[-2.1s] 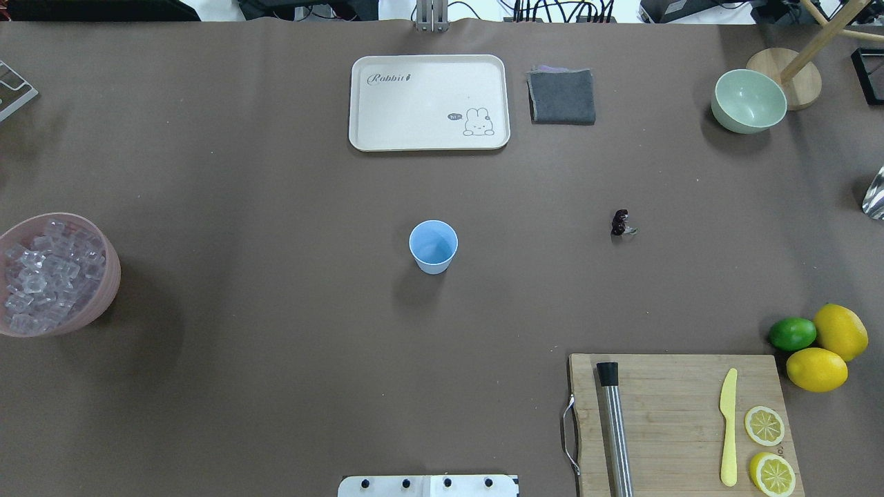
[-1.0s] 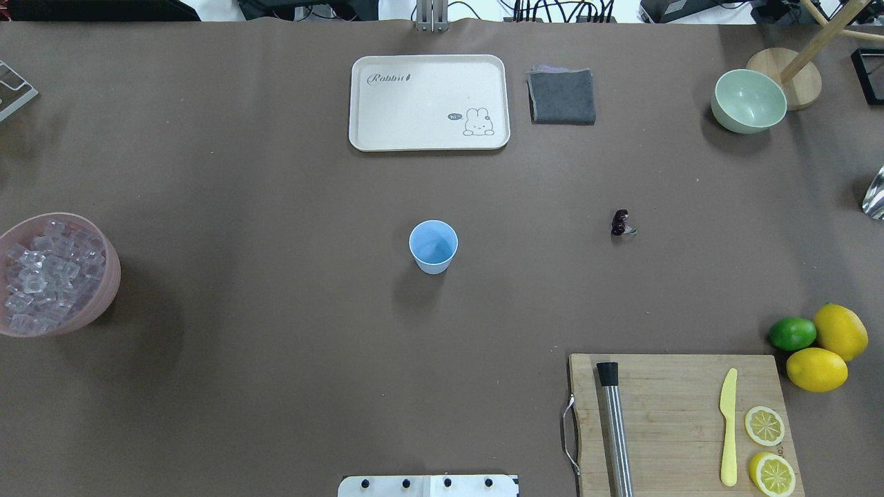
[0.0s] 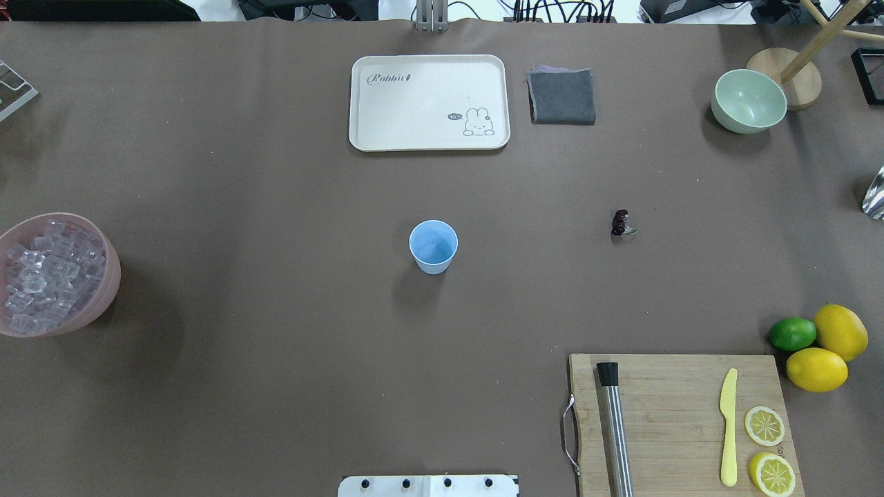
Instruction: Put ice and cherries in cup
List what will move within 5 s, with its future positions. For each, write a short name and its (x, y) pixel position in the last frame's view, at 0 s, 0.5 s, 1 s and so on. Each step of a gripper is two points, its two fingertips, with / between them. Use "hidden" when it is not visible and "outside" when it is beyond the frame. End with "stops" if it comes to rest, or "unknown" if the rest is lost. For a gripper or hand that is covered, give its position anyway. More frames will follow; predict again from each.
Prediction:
robot's left gripper: outside outside outside outside outside outside outside/(31, 208) outside/(46, 244) outside/(43, 263) (9, 274)/(54, 276) (21, 281)/(54, 283)

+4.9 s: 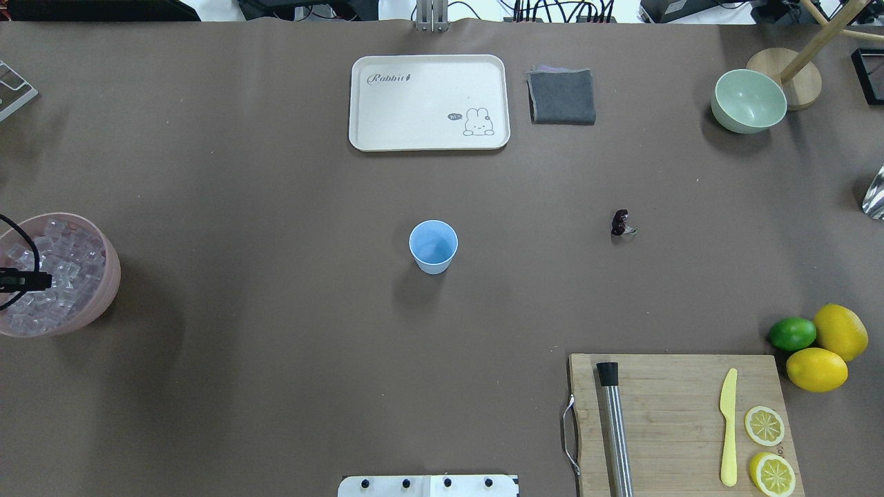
clear ice cube: (46, 282) (45, 282) (43, 282) (37, 275) (136, 229) (253, 176) (399, 180) (447, 207) (454, 230) (442, 232) (435, 238)
robot's left gripper: (19, 279)/(52, 281) (24, 285)/(57, 287) (32, 286)/(51, 287) (20, 272)/(36, 272) (25, 215)/(40, 215) (195, 159)/(208, 159) (374, 188)/(389, 188) (427, 208)/(441, 209) (441, 229)/(456, 230) (429, 230)/(443, 231) (423, 231)/(442, 232)

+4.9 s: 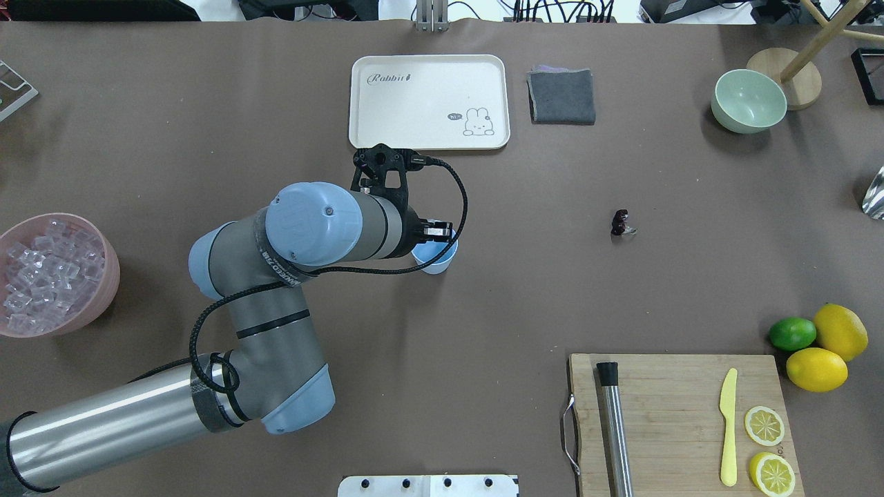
clear ice cube: (437, 232) (431, 253) stops
robot's left gripper: (425, 231)/(440, 232) (406, 229)/(450, 230) (352, 214)/(406, 217) (271, 176)/(328, 192) (160, 165)/(214, 180) outside/(40, 187) outside/(13, 191) outside/(44, 218) (10, 224)/(54, 239) (23, 238)/(61, 252) (21, 244)/(59, 258)

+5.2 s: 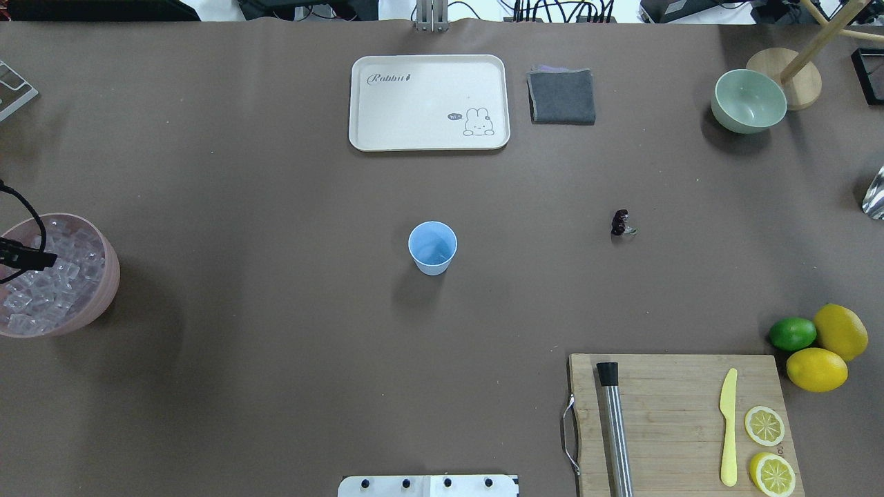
clear ice cube: (46, 262) (46, 262) (45, 262) (44, 262) (43, 262) (41, 261) (40, 258) (37, 253) (39, 239) (81, 201) (190, 164)
robot's left gripper: (19, 246)/(56, 260) (21, 252)/(53, 264) (21, 255)/(52, 267) (21, 258)/(48, 268) (20, 260)/(46, 270) (22, 261)/(46, 270) (30, 261)/(44, 266) (30, 255)/(44, 260) (16, 251)/(31, 256) (69, 203)/(82, 209) (195, 163)/(208, 167)

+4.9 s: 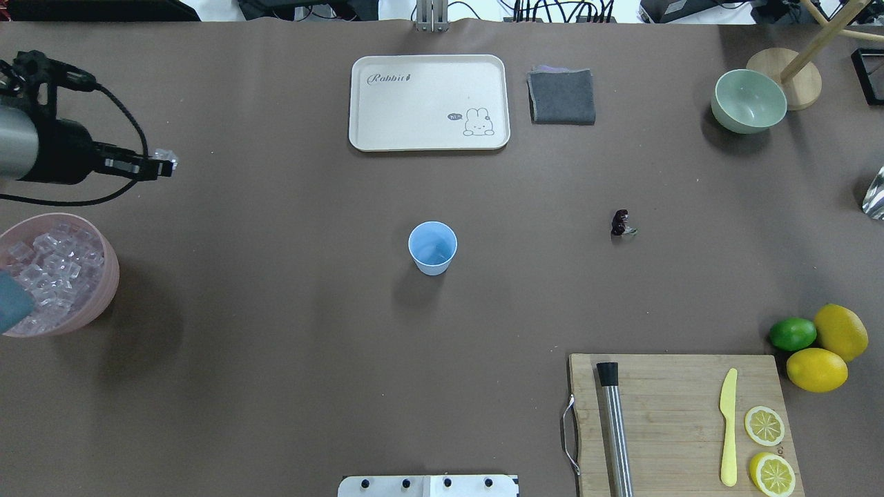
clear ice cube: (166, 159) (259, 180) (352, 202) (433, 223) (435, 237) hidden (428, 251) stops
robot's left gripper: (157, 166)/(170, 170) (316, 174)/(330, 177) (415, 211)/(431, 212) (428, 229)/(443, 231) (427, 238)/(448, 241) (405, 229)/(460, 236) (325, 190)/(386, 197) (149, 169)/(215, 178) (15, 181)/(84, 197) outside/(26, 231) outside/(16, 246)
robot's right gripper: outside outside outside outside outside outside outside outside (880, 120)/outside (874, 118)/outside (870, 114)/outside

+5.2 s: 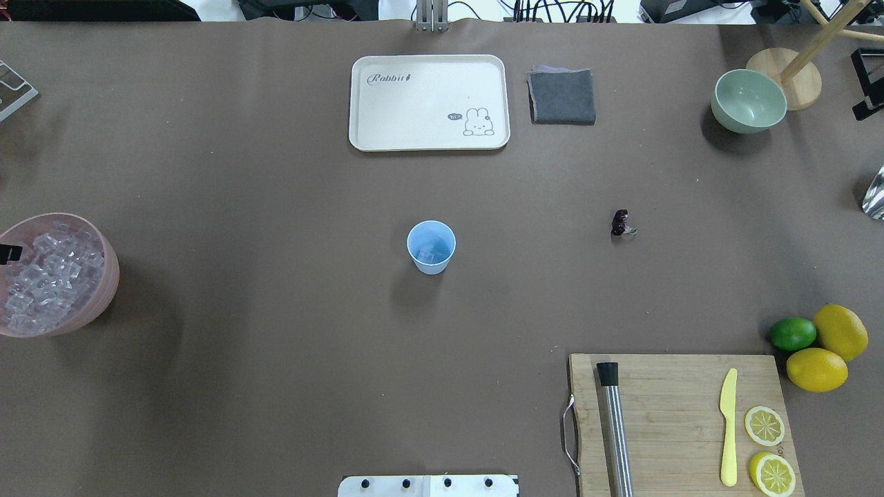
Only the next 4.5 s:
robot's left gripper: outside/(20, 252) outside/(38, 266) outside/(42, 278) outside/(36, 288) (2, 283)/(37, 294) (5, 288)/(40, 299) (7, 291)/(38, 300) (7, 293)/(36, 302) (5, 298)/(34, 307) (10, 301)/(36, 309)
robot's right gripper: (869, 112)/outside (869, 113)/outside (869, 113)/outside (869, 112)/outside (870, 111)/outside (875, 108)/outside (880, 103)/outside stops

